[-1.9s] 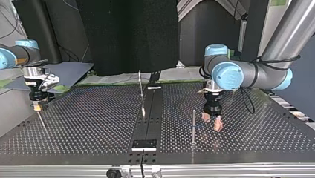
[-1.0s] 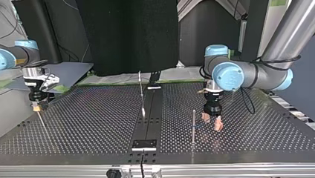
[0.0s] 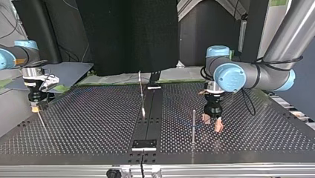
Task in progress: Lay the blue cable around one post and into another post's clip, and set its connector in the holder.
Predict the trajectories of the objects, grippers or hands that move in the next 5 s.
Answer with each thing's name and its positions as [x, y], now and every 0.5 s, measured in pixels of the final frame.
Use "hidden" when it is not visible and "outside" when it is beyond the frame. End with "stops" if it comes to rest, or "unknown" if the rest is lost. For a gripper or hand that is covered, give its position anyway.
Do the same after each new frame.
robot's left gripper: [212, 121] [208, 120] [214, 120] [207, 116] [207, 116] [208, 113] [211, 110] [201, 99] [199, 88] stops

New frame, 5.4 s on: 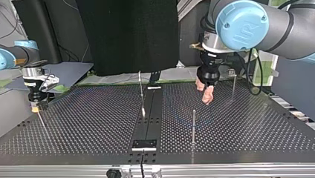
robot's left gripper: [204, 88] [206, 88] [207, 88] [207, 88] [206, 88] [202, 82] [182, 70] [176, 59] [178, 48] [180, 38] [184, 30]

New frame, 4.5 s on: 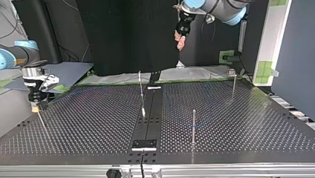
robot's left gripper: [180, 38] [184, 30] [182, 30] [179, 37] [185, 41] [188, 44] stops

